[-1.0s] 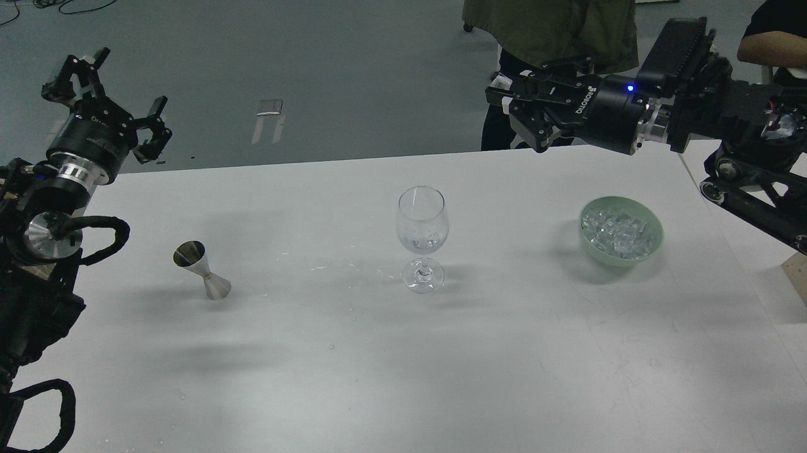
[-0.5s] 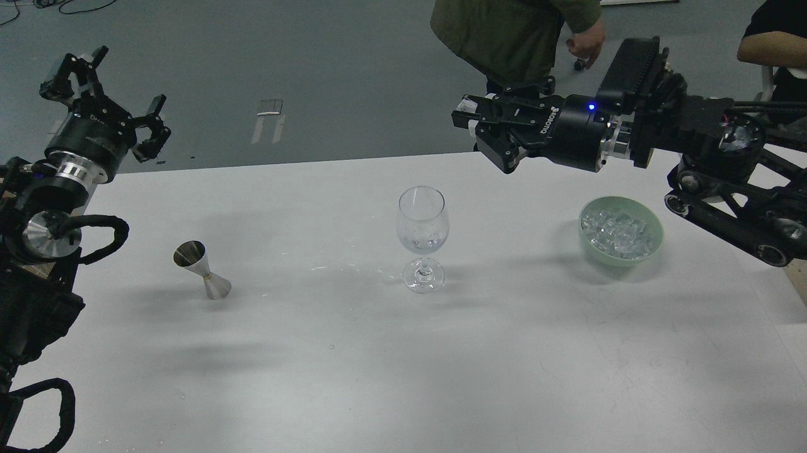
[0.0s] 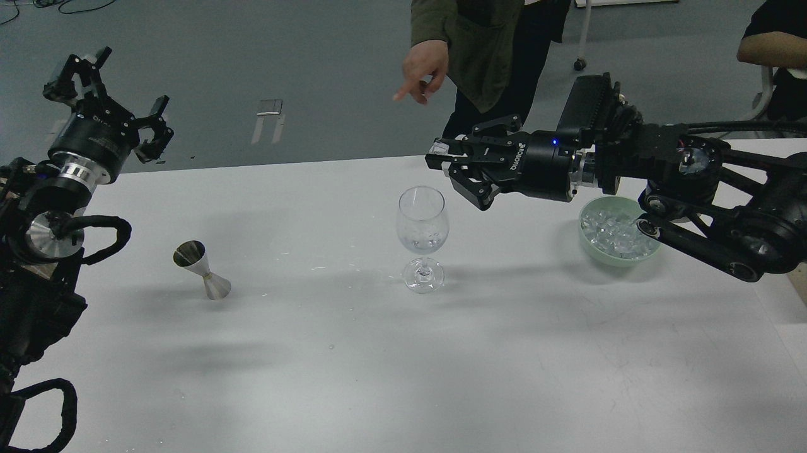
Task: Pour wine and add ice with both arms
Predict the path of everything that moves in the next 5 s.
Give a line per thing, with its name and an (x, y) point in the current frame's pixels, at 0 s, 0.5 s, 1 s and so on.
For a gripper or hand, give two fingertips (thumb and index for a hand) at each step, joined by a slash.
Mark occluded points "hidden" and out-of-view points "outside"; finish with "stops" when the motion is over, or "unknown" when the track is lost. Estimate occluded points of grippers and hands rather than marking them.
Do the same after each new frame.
clear ice cube: (439, 148) (426, 180) (418, 191) (407, 200) (397, 200) (393, 192) (392, 193) (392, 192) (406, 233) (409, 240) (409, 240)
left robot hand: (165, 97)/(108, 49) (170, 98)/(113, 49) (174, 99)/(118, 50) (177, 99)/(122, 50) (182, 98)/(126, 50) (192, 96)/(138, 47) (196, 98)/(144, 48) (196, 96)/(143, 47) (195, 94)/(143, 44) (194, 92)/(141, 42) (191, 85)/(137, 36)
right robot hand: (426, 159)/(435, 141) (414, 190)/(422, 172) (405, 201)/(413, 183) (395, 210)/(403, 193) (384, 209)/(393, 191) (380, 201)/(389, 183) (379, 204)/(387, 185) (380, 202)/(387, 184) (379, 203)/(386, 185) (387, 164)/(395, 138) (438, 44)/(422, 24)
passerby's hand: (421, 96)/(395, 98) (508, 101)/(513, 117) (514, 79)/(510, 93) (524, 56)/(514, 69) (544, 40)/(533, 52) (573, 30)/(560, 40) outside outside outside outside outside
robot's left gripper: (108, 52)/(161, 96) (112, 53)/(165, 97) (118, 54)/(171, 97) (121, 55)/(173, 98) (126, 54)/(178, 98) (141, 50)/(190, 95) (144, 51)/(192, 96) (142, 50)/(191, 95) (142, 48)/(191, 93) (141, 46)/(190, 92) (137, 40)/(187, 87)
robot's right gripper: (435, 163)/(435, 163) (423, 192)/(423, 192) (417, 202)/(417, 202) (403, 215)/(403, 215) (396, 212)/(396, 212) (392, 201)/(392, 200) (388, 210)/(391, 205) (388, 212)/(395, 196) (385, 215)/(392, 197) (386, 200)/(408, 153) outside/(481, 3)

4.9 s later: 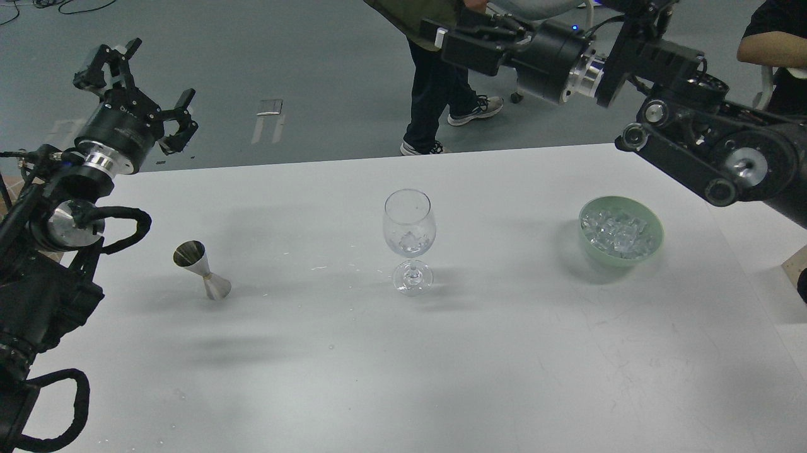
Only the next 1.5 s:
left robot hand: (192, 89)/(139, 40) (187, 69)/(130, 16) (198, 84)/(146, 32) (199, 86)/(146, 34)
passerby's hand: outside (437, 32)/(427, 45) (417, 22)/(409, 33) (403, 21)/(396, 33)
robot's left gripper: (138, 43)/(188, 89) (127, 19)/(182, 66) (160, 52)/(203, 101) unknown
robot's right gripper: (424, 35)/(462, 25) outside outside unknown

